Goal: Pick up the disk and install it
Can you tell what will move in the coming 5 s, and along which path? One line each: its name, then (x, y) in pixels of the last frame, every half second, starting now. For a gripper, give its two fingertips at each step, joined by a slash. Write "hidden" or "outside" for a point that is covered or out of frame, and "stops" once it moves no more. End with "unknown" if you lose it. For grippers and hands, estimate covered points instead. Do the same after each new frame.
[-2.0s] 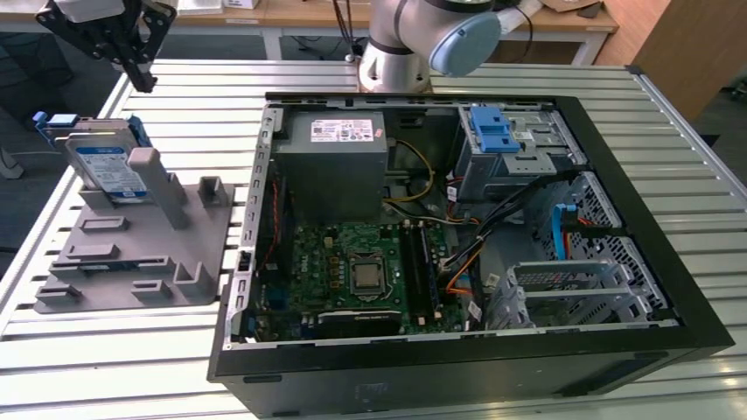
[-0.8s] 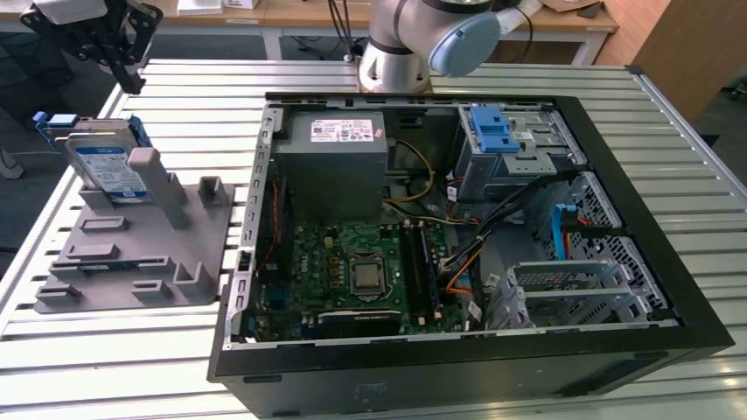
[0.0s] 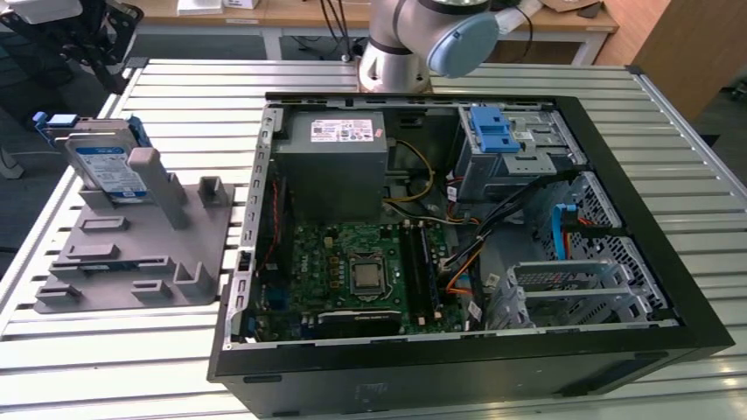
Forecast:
black robot gripper: (113, 92)/(119, 93) (110, 92)/(116, 93) (109, 92)/(114, 93) (107, 92)/(113, 93) (100, 92)/(106, 93) (92, 93)/(98, 94) (84, 93)/(89, 95) (76, 94)/(81, 97) (68, 94)/(73, 98) (59, 96)/(63, 99) (52, 97)/(55, 101)

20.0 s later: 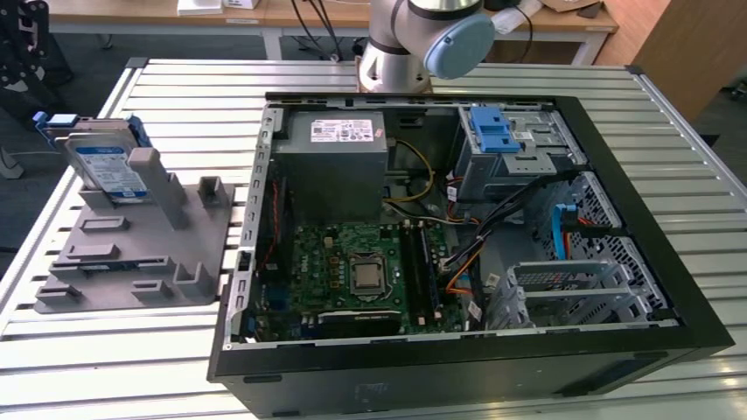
black robot gripper: (51, 102)/(48, 105) (51, 102)/(48, 106) (51, 102)/(47, 106) (50, 103)/(47, 107) (50, 104)/(46, 109) (50, 106)/(45, 113) (50, 109)/(43, 121) (54, 111)/(43, 128) (58, 112)/(45, 134) stops

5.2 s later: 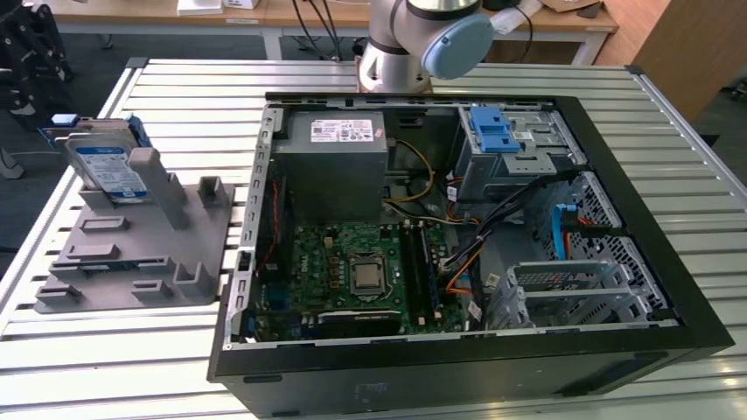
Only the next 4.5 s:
black robot gripper: (61, 114)/(47, 136) (64, 117)/(50, 139) (66, 119)/(53, 141) (69, 121)/(55, 143) (72, 124)/(59, 146) (72, 125)/(61, 148) stops

